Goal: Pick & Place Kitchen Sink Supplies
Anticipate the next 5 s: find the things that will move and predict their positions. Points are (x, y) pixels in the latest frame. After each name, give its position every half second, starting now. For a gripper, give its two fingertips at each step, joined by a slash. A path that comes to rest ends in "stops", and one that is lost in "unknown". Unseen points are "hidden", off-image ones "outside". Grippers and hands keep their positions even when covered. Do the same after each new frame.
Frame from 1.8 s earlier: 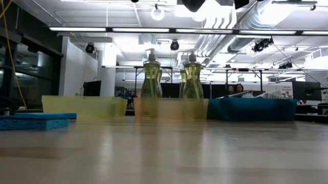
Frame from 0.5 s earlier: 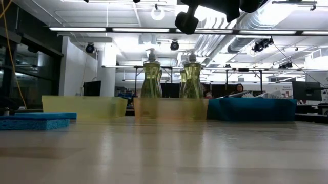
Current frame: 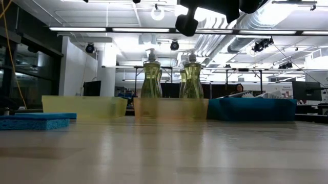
blue sponge: hidden hidden hidden (120, 38) (103, 64) (97, 85) (100, 98) (102, 103) (105, 105) (107, 106) (109, 104)
robot's left gripper: outside outside outside (121, 26)/(121, 26) (104, 52)/(104, 52) (101, 75)/(101, 75) (102, 89)/(102, 89) (103, 93)/(103, 93) (104, 93)/(105, 93) (108, 97)/(112, 96) (117, 93)/(124, 90)
robot's right gripper: outside outside outside outside outside/(166, 0) outside/(165, 3) outside/(164, 6) outside/(165, 9) outside/(165, 9) outside/(165, 10) outside/(165, 12)

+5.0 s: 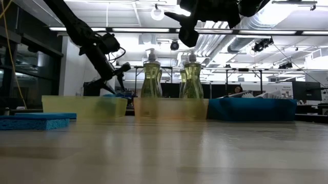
robot's left gripper: (117, 93)/(124, 90) (117, 94)/(124, 90) (115, 93)/(123, 89) (115, 70)/(123, 64) (102, 54)/(110, 47) (79, 57)/(89, 51) (58, 64)/(69, 61) (36, 87)/(48, 89) (30, 102)/(41, 108) (36, 105)/(43, 109) (40, 111)/(51, 116)

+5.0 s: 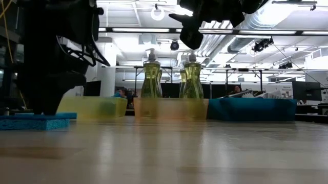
blue sponge: (46, 117) (48, 115) (50, 114) (48, 115) (47, 116) (52, 109) (67, 85) (76, 65) (88, 61) (101, 71) (103, 85)
robot's left gripper: (40, 111)/(51, 116) (37, 120)/(47, 125) (40, 122)/(43, 124) (40, 123)/(41, 123) (42, 115)/(43, 115) (50, 106)/(50, 106) (68, 78)/(68, 78) (81, 52)/(81, 52) (86, 55)/(86, 55) (102, 63)/(102, 63) (102, 76)/(102, 76)
robot's right gripper: outside/(170, 14) outside/(170, 15) outside/(170, 16) outside/(170, 16) outside/(170, 15) (174, 0)/(171, 17) (175, 1)/(171, 17) (174, 3)/(171, 19) (170, 7)/(168, 21) (168, 9)/(167, 23) (167, 6)/(166, 22)

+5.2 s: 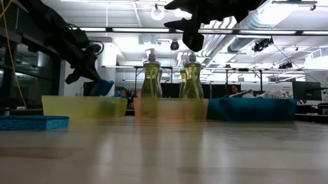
blue sponge: (102, 90) (102, 100) (101, 102) (100, 104) (102, 105) stops
robot's left gripper: (100, 80)/(100, 80) (100, 91)/(100, 91) (102, 92)/(102, 92) (100, 94)/(100, 94) (100, 94)/(101, 94) (99, 95)/(103, 91) (105, 79)/(107, 75) (107, 64)/(109, 58) (93, 61)/(94, 54) (75, 55)/(77, 47) (51, 56)/(55, 47)
robot's right gripper: (166, 8)/(165, 23) (164, 11)/(164, 26) (164, 12)/(164, 26) (164, 12)/(164, 26) (164, 12)/(164, 26) (164, 12)/(164, 26) (164, 12)/(164, 26) (164, 12)/(164, 26) (165, 12)/(165, 26) (174, 13)/(172, 28) (184, 9)/(179, 25)

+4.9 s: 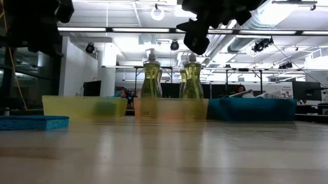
blue sponge: (32, 123) (32, 123) (32, 123) (32, 123) (31, 121) (31, 118) (60, 81) (83, 58) (93, 68) (94, 80) (95, 91)
robot's left gripper: (57, 53)/(61, 44) (28, 86)/(30, 78) (41, 108)/(36, 105) (47, 111)/(38, 112) (49, 126)/(40, 130) (46, 132)/(45, 133) (88, 67)/(88, 67) (100, 46)/(100, 46) (104, 58)/(104, 58) (105, 69)/(105, 69) (102, 83)/(102, 83)
robot's right gripper: (182, 10)/(177, 26) (187, 11)/(181, 27) (190, 13)/(184, 29) (192, 16)/(186, 31) (191, 17)/(186, 33) (190, 18)/(186, 34) (190, 18)/(186, 34) (188, 15)/(183, 31) (188, 14)/(183, 29) (182, 22)/(179, 36) (177, 33)/(176, 45)

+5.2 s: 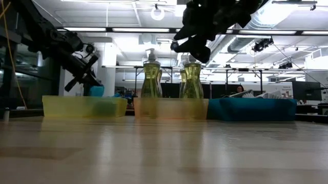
blue sponge: (96, 96) (96, 99) (97, 103) (97, 106) stops
robot's left gripper: (102, 85)/(102, 85) (102, 92)/(102, 92) (102, 91)/(102, 91) (102, 92)/(104, 91) (105, 89)/(110, 85) (121, 65)/(125, 57) (132, 41)/(134, 34) (137, 32)/(138, 26) (118, 32)/(116, 25) (99, 24)/(95, 17) (98, 23)/(94, 15)
robot's right gripper: (175, 38)/(175, 49) (174, 43)/(175, 52) (175, 43)/(175, 52) (175, 42)/(175, 52) (177, 44)/(177, 54) (183, 29)/(182, 39) (218, 6)/(216, 17) (232, 8)/(228, 22) (224, 11)/(222, 24) (223, 7)/(223, 18) (206, 19)/(208, 29)

